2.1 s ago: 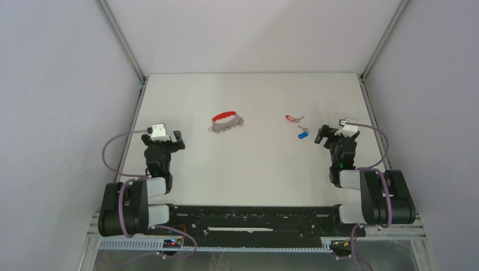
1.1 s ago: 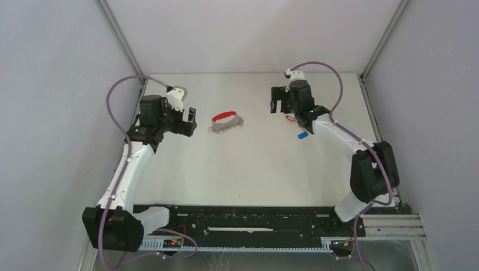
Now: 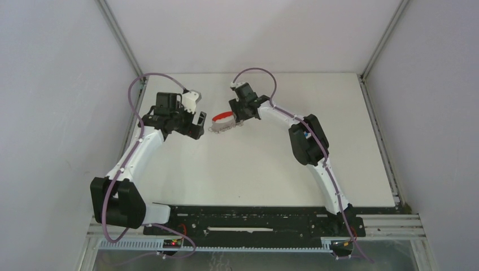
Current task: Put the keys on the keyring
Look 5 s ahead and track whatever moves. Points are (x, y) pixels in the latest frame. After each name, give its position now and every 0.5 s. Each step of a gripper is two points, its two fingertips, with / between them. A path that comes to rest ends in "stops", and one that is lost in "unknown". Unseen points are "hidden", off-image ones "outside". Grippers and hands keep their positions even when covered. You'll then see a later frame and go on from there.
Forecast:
metal keyring holder with red handle: (226, 122) (226, 122) (228, 123) (234, 127) (238, 133) (240, 135) (240, 135) (240, 135) (238, 138) (238, 138) (232, 146)
robot's left gripper: (185, 124)/(203, 132) (184, 123)/(202, 132) (182, 121)/(199, 130) (181, 124)/(198, 134) (183, 129)/(199, 140) (183, 131)/(199, 141) (185, 131)/(200, 142) (184, 131)/(200, 142) (184, 131)/(199, 142) (188, 131)/(201, 142) (207, 124)/(215, 145)
robot's right gripper: (236, 119)/(247, 115) (236, 117)/(245, 114) (242, 118)/(243, 118) (249, 134)/(249, 134) (249, 145)/(253, 144) (250, 148)/(257, 147) (247, 149)/(255, 151) (251, 143)/(256, 146) (254, 143)/(254, 143) (251, 135)/(251, 135) (233, 134)/(233, 134)

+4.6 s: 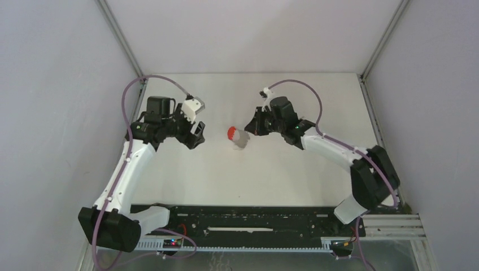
metal keyring holder with red handle: (239, 137) (230, 150) (227, 163) (225, 176) (232, 178) (232, 177) (229, 181) (226, 184) (228, 182) (228, 188) (225, 182)
robot's left gripper: (192, 127)/(204, 140) (213, 133)/(219, 155) (221, 144)/(227, 163) (225, 157)/(225, 172) (223, 155)/(224, 171) (225, 158)/(225, 176) (225, 157)/(225, 175) (223, 160)/(223, 173) (223, 162)/(223, 170) (224, 163)/(223, 170) (223, 164)/(223, 174)
robot's right gripper: (246, 129)/(246, 129) (231, 139)/(231, 139) (223, 155)/(223, 155) (223, 158)/(223, 158) (223, 163)/(223, 163) stops

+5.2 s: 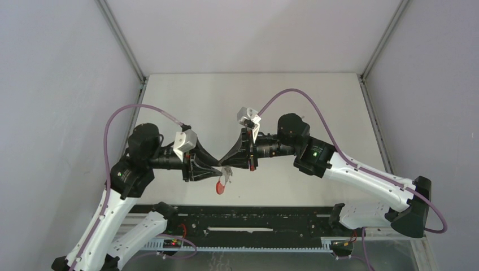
metal keyring holder with red handle: (224, 180) (225, 174) (224, 178) (224, 177) (225, 187) (225, 197) (225, 197) (225, 197) (230, 189) (238, 172) (237, 178)
robot's left gripper: (223, 165)/(223, 172) (224, 168)/(224, 169) (223, 170)/(223, 172) (223, 172)/(223, 172) (222, 168)/(222, 168) (219, 163)/(220, 168) (207, 151)/(214, 168) (206, 153)/(212, 168) (207, 153)/(213, 169) (216, 157)/(219, 178) (220, 156)/(221, 180)
robot's right gripper: (219, 163)/(219, 163) (219, 164)/(219, 164) (218, 167)/(218, 167) (217, 168)/(217, 168) (227, 167)/(226, 157) (231, 173)/(237, 162) (234, 181)/(241, 174) (234, 183)/(239, 178) (237, 180)/(237, 180) (235, 165)/(235, 165) (234, 173)/(234, 173)

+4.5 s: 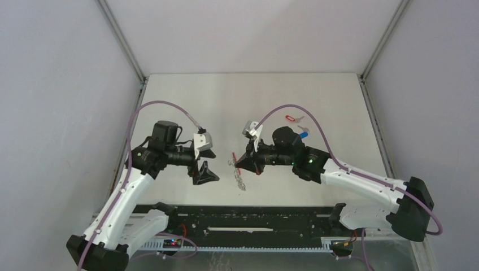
metal keyring holder with red handle: (238, 172) (237, 178) (236, 186) (233, 190) (231, 190) (231, 190) (232, 186) (231, 174) (228, 166) (227, 168) (226, 170)
robot's left gripper: (216, 158)/(219, 178) (220, 156)/(221, 180) (224, 159)/(224, 177) (228, 168)/(227, 180) (227, 169)/(227, 174) (228, 171)/(228, 171) (227, 174)/(227, 174) (228, 167)/(228, 167) (227, 168)/(227, 168) stops
robot's right gripper: (235, 165)/(235, 165) (234, 173)/(234, 173) (232, 177)/(232, 177) (230, 178)/(230, 178) (230, 178)/(230, 178) (229, 178)/(229, 178) (230, 178)/(230, 178) (230, 174)/(230, 172) (234, 172)/(234, 163) (234, 161)/(236, 147) (228, 170)/(231, 156)

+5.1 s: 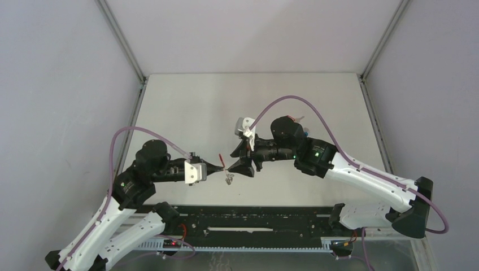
metal keyring holder with red handle: (226, 170) (227, 179) (226, 186) (227, 181) (229, 173) (230, 181) stops
robot's right gripper: (228, 170)/(231, 156) (228, 177)/(230, 161) (228, 174)/(230, 159) (225, 173)/(226, 166) (225, 170)/(225, 170) (223, 172)/(223, 172) (222, 173)/(222, 173) (244, 143)/(251, 130) (288, 124)/(301, 127) (289, 114)/(299, 116) (292, 118)/(299, 119)

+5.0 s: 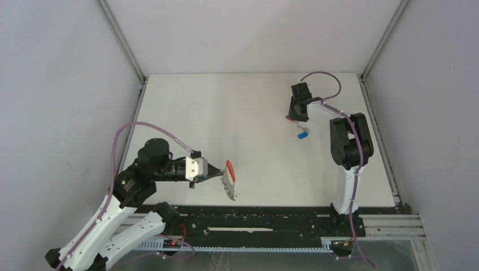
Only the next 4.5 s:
key with red tag: (294, 119) (294, 119) hidden hidden (293, 118) (292, 119) (287, 123) (269, 145) (263, 166) (261, 173)
robot's right gripper: (292, 118)/(299, 120) (293, 120)/(296, 121) (294, 123)/(294, 123) (276, 127)/(285, 128) (289, 110)/(301, 114) (290, 116)/(299, 120) (291, 120)/(292, 120) (268, 149)/(268, 149) (264, 173)/(265, 173) (259, 159)/(276, 153)

